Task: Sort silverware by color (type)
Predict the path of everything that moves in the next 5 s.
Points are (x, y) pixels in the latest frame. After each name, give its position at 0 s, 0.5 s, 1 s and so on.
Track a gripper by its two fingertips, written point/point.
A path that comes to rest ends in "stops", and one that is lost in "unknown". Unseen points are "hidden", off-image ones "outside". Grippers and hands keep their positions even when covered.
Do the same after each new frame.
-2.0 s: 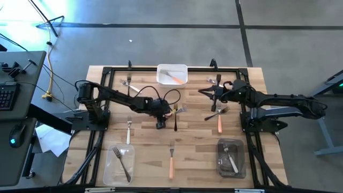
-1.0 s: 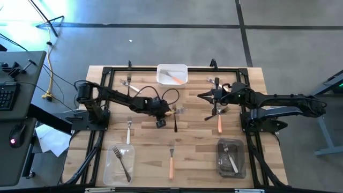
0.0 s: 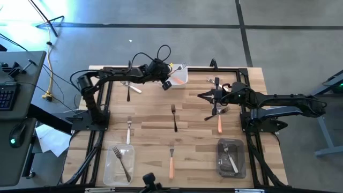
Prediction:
robot's left gripper: (169, 74)/(169, 75) (169, 78)/(169, 79) (167, 78)/(168, 79) (167, 76)/(169, 80) (169, 75)/(170, 78) (167, 97)/(167, 98) (166, 111)/(166, 111) (184, 119)/(184, 119) (198, 118)/(199, 122) (207, 113)/(208, 119) (212, 111)/(214, 118)
robot's right gripper: (198, 95)/(198, 95) (198, 95)/(198, 95) (198, 95)/(198, 95) (198, 95)/(198, 95) (199, 91)/(199, 91) (201, 91)/(201, 91) (202, 96)/(202, 96) (202, 96)/(202, 96) (208, 84)/(208, 84) (210, 82)/(210, 82) (210, 81)/(210, 81)

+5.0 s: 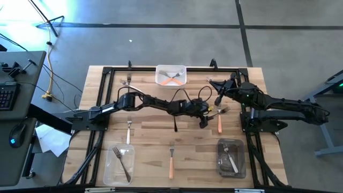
black fork: (217, 114) (217, 114) (217, 114) (218, 115) (217, 112) (214, 110) (215, 111) (215, 112) (215, 112) (212, 112) (209, 112)
robot's left gripper: (212, 111)/(214, 118) (213, 110)/(214, 118) (212, 112)/(213, 118) (209, 114)/(210, 117) (209, 111)/(209, 111) (207, 109)/(207, 109) (208, 111)/(209, 114) (210, 108)/(211, 112) (208, 110)/(209, 113) (207, 112)/(207, 112) (205, 112)/(205, 112)

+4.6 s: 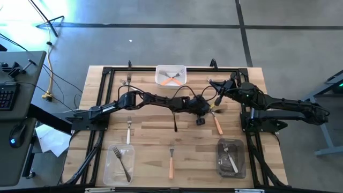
black fork: (212, 112) (208, 112) (206, 113) (205, 113) (205, 113) (205, 113) (205, 113) (204, 111) (204, 109) (200, 108) (183, 120)
orange-handled fork: (216, 121) (215, 122) (213, 122) (211, 123) (211, 123) (211, 120) (215, 119) (212, 120) (208, 120) stops
robot's left gripper: (206, 112)/(206, 112) (204, 112)/(204, 112) (202, 113)/(202, 113) (204, 109)/(205, 112) (204, 108)/(204, 112) (204, 110)/(204, 114) (203, 111)/(203, 114) (202, 111)/(202, 111) (201, 108)/(201, 108) (200, 106)/(200, 106) (181, 118)/(181, 118)

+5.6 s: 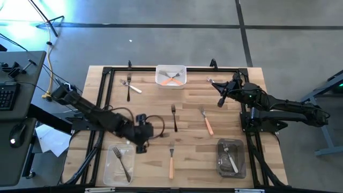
black fork: (156, 137) (143, 153) (131, 162) (124, 160) (125, 154) (127, 156) (128, 160) stops
robot's left gripper: (153, 135)/(153, 135) (140, 152)/(140, 152) (124, 165)/(124, 165) (120, 163)/(120, 163) (123, 156)/(123, 156) (123, 155)/(123, 155) (125, 157)/(126, 159) (133, 139)/(133, 139) (142, 123)/(142, 123) (148, 111)/(148, 111) (143, 100)/(143, 100)
robot's right gripper: (212, 83)/(212, 83) (212, 82)/(212, 82) (212, 83)/(212, 83) (211, 85)/(211, 85) (211, 85)/(211, 85) (211, 85)/(211, 85) (211, 85)/(211, 85) (209, 90)/(209, 90) (199, 96)/(199, 96) (197, 92)/(197, 92) (185, 80)/(185, 80)

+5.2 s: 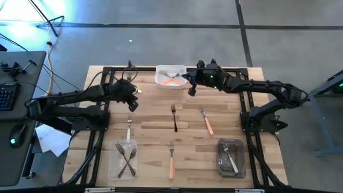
white-handled fork: (131, 86) (131, 86) (131, 86) (131, 86) (131, 86) (132, 86) (132, 88) (132, 88) (131, 89) (132, 90) (138, 96)
robot's left gripper: (138, 98)/(138, 98) (136, 92)/(136, 94) (132, 87)/(131, 92) (133, 84)/(131, 89) (133, 84)/(132, 87) (132, 85)/(131, 86) (137, 89)/(137, 90) (141, 87)/(141, 92) (137, 90)/(137, 93) (138, 91)/(138, 92) (145, 98)/(145, 98)
robot's right gripper: (182, 75)/(182, 75) (185, 76)/(185, 76) (194, 78)/(194, 78) stops

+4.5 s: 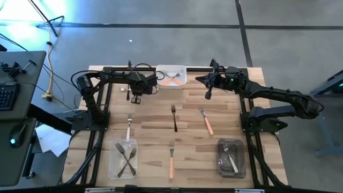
white-handled fork: (132, 90) (138, 96) hidden hidden (156, 125) (155, 125) (154, 125) (154, 125) (154, 125) (156, 121) (157, 117)
robot's left gripper: (138, 91)/(138, 92) (145, 98)/(145, 98) (160, 112)/(160, 113) (163, 119)/(163, 119) (163, 122)/(163, 125) (154, 119)/(155, 125) (144, 114)/(145, 119) (141, 110)/(142, 115) (141, 109)/(141, 114) (140, 107)/(141, 111) (140, 106)/(141, 111)
robot's right gripper: (196, 78)/(196, 78) (196, 78)/(196, 78) (196, 78)/(196, 78) (194, 82)/(194, 82) (192, 89)/(192, 89) (179, 110)/(179, 108) (158, 126)/(158, 120) (151, 128)/(151, 123) (152, 127)/(152, 125) (154, 123)/(154, 123) (155, 116)/(155, 116)

